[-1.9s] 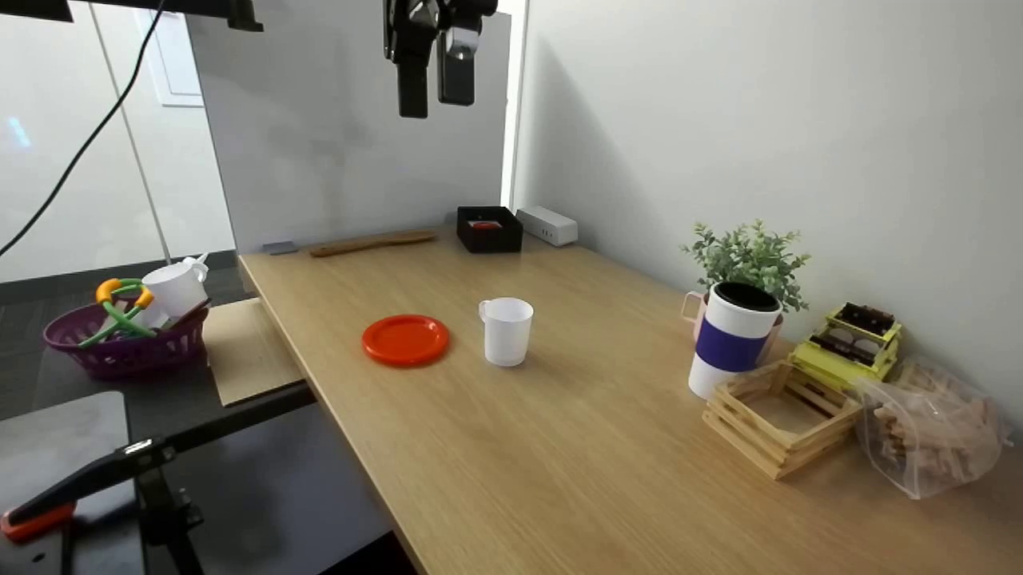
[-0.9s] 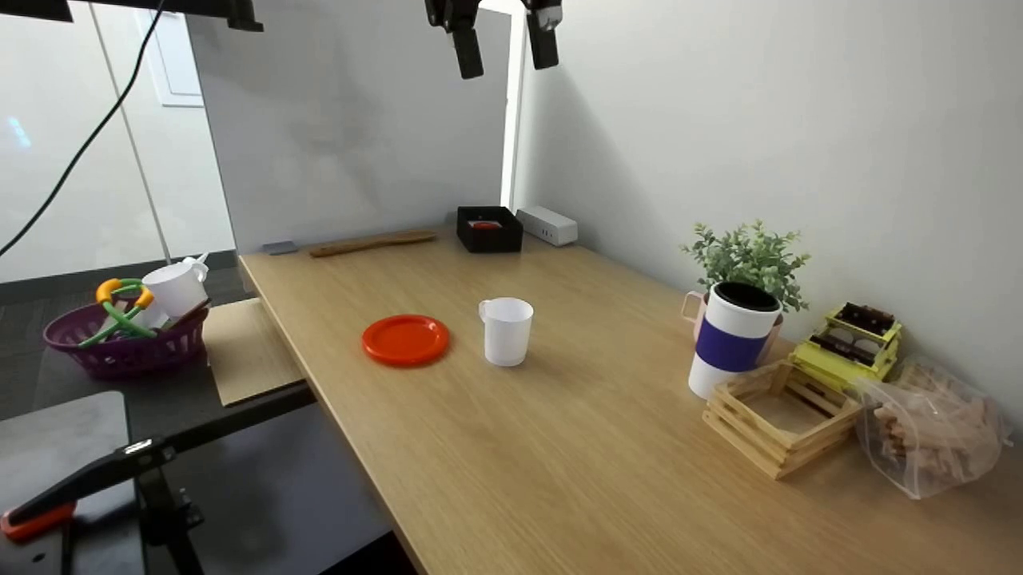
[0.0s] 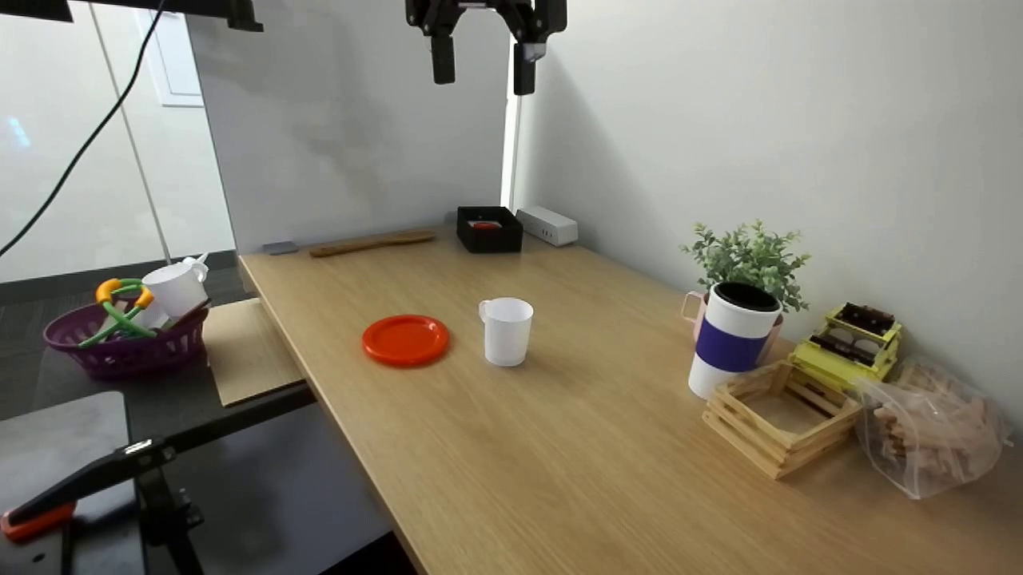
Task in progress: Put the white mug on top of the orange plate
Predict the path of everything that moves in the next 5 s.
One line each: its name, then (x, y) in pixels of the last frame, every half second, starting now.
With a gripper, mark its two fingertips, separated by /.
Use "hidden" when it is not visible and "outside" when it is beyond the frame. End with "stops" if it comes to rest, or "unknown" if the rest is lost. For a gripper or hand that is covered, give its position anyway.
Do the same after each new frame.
gripper: (525, 91)/(450, 83) (555, 115)/(477, 102) (571, 142)/(495, 123) (571, 172)/(499, 145) (576, 175)/(505, 147) (577, 177)/(507, 150) (558, 206)/(493, 179) (544, 228)/(481, 200) (545, 251)/(486, 229) (561, 261)/(503, 240) (564, 263)/(506, 242)

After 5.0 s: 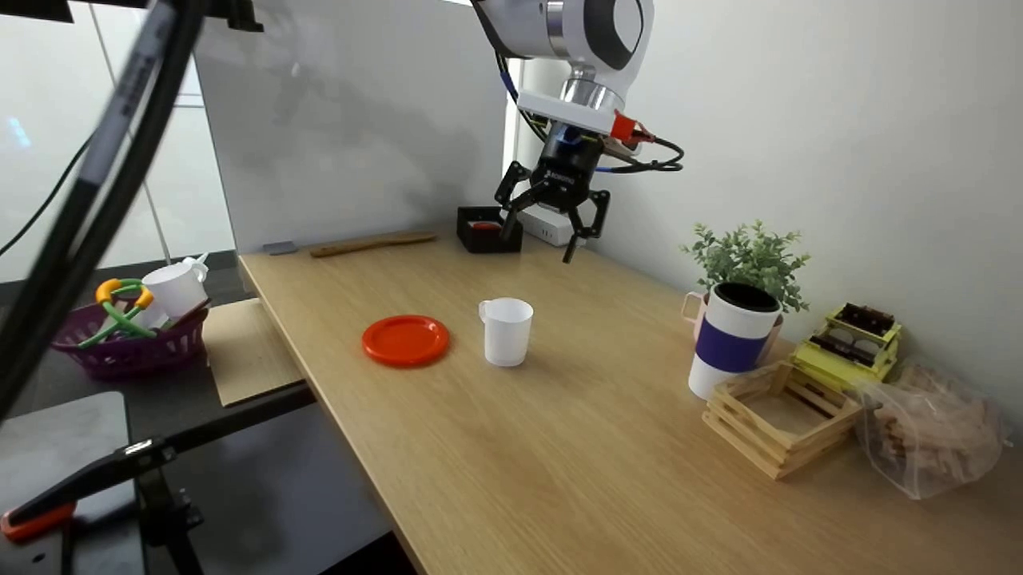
white mug: (507, 331) (507, 331) (507, 331) (507, 331) (507, 331) (507, 331) (507, 331) (509, 332) (505, 327) (503, 319) (508, 309)
gripper: (564, 263)/(506, 242) (560, 268)/(504, 247) (559, 296)/(504, 274) (562, 312)/(508, 290) (563, 321)/(509, 299) (562, 333)/(509, 310) (563, 330)/(514, 308) (547, 330)/(525, 321) (533, 326)/(532, 326) (527, 318)/(526, 317) (532, 305)/(531, 305)

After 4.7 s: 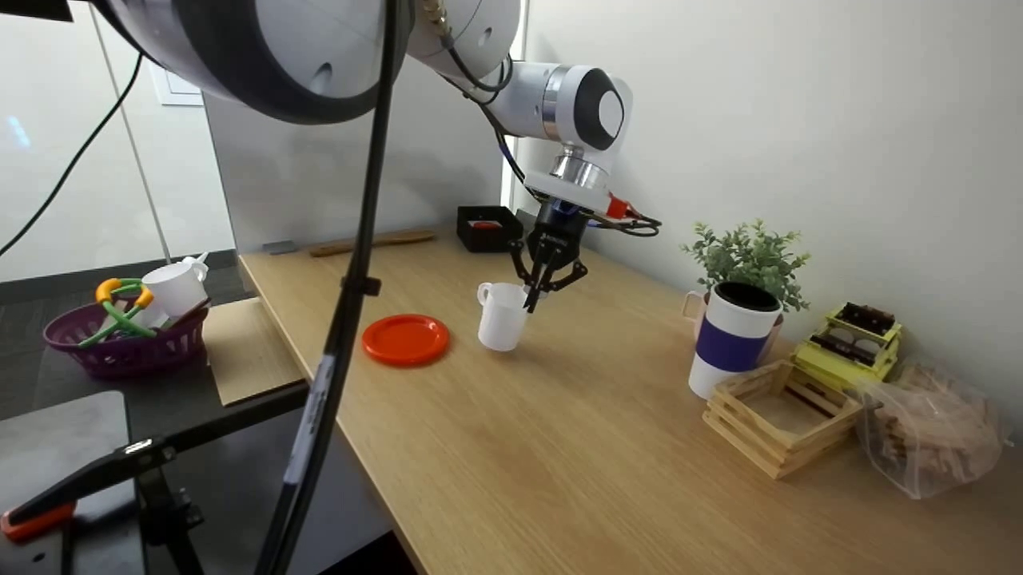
white mug: (504, 316) (509, 306) (502, 300) (491, 297) (478, 292) (475, 292) (467, 290) (458, 287) (450, 277) (459, 260) (462, 249)
gripper: (528, 314)/(527, 313) (532, 302)/(532, 301) (526, 296)/(525, 296) (515, 291)/(514, 291) (500, 286)/(499, 286) (497, 286)/(496, 286) (494, 288)/(494, 288) (478, 279)/(477, 279) (462, 270)/(462, 270) (471, 252)/(470, 252) (472, 244)/(471, 244)

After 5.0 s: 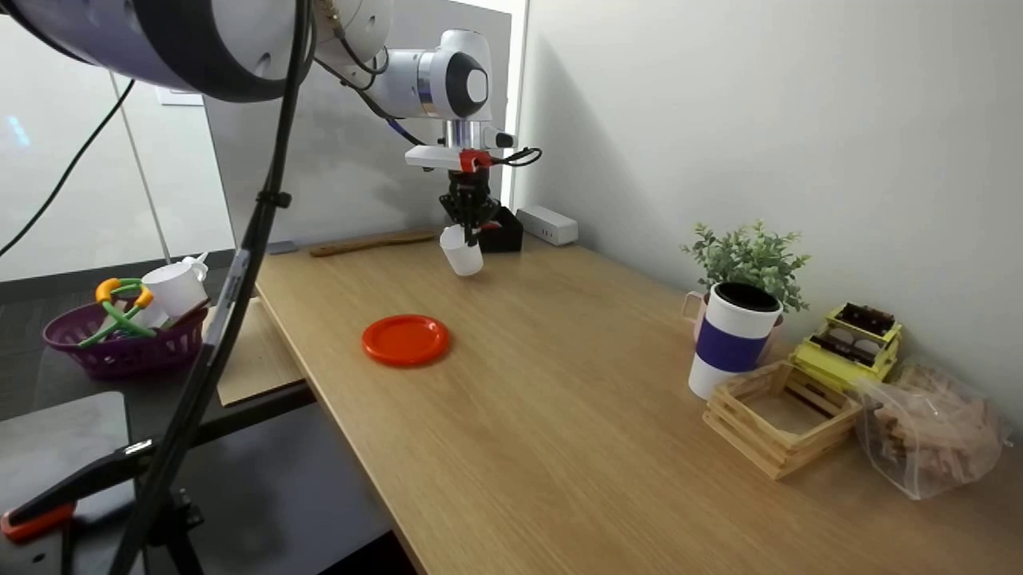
white mug: (462, 249) (462, 249) (457, 243) (454, 246) (463, 249) (505, 256) (488, 259) (482, 264) (484, 271) (485, 277) (486, 280)
gripper: (472, 244)/(471, 244) (471, 244)/(470, 244) (458, 236)/(458, 236) (454, 241)/(454, 241) (461, 243)/(461, 243) (509, 253)/(509, 253) (474, 251)/(474, 251) (472, 246)/(472, 246) (472, 250)/(472, 250) (471, 266)/(472, 265) (470, 272)/(470, 271)

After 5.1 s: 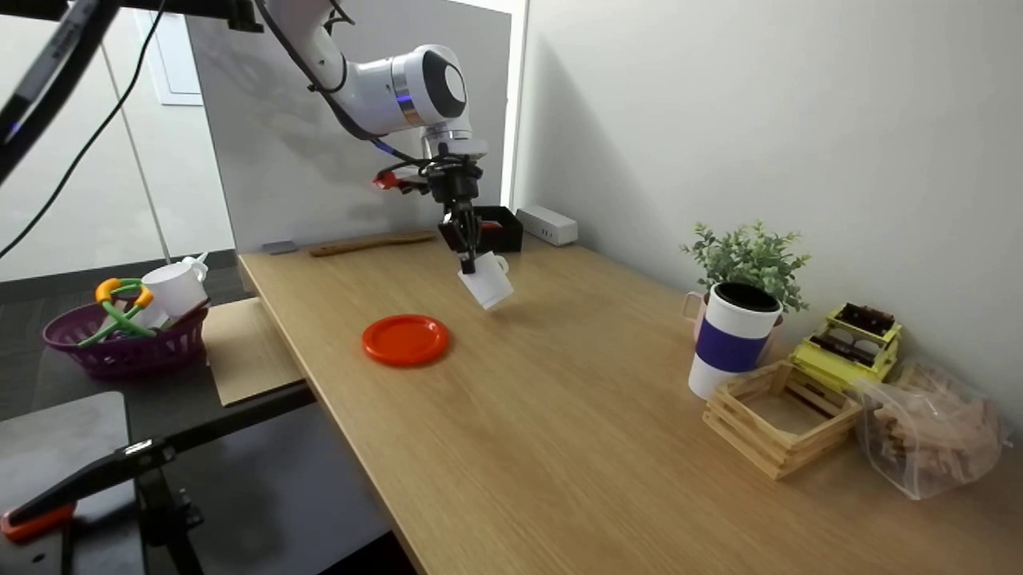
white mug: (486, 280) (480, 282) (486, 265) (484, 267) (475, 270) (456, 274) (435, 272) (413, 273) (401, 282) (399, 289) (398, 302)
gripper: (470, 272)/(470, 272) (464, 272)/(465, 272) (476, 255)/(476, 255) (482, 260)/(481, 259) (479, 261)/(479, 261) (451, 268)/(451, 268) (449, 257)/(448, 257) (419, 266)/(418, 266) (415, 271)/(414, 270) (413, 276)/(412, 276) (410, 293)/(410, 292)

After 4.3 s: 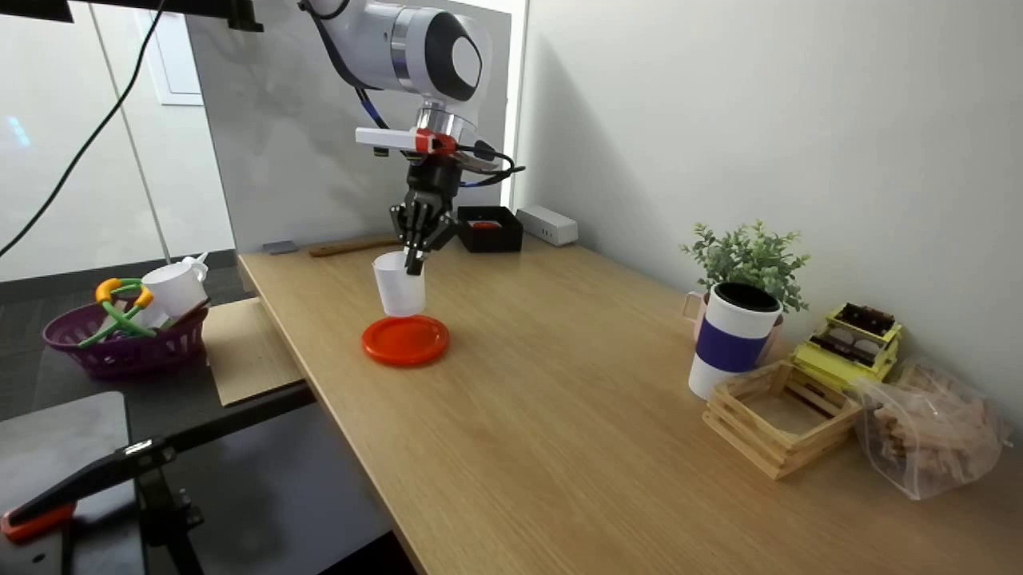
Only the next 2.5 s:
white mug: (400, 284) (398, 298) (397, 311) stops
gripper: (413, 273)/(413, 273) (412, 286)/(411, 286) (408, 302)/(408, 302) (415, 308)/(399, 298) (413, 290)/(382, 272) (394, 248)/(369, 233)

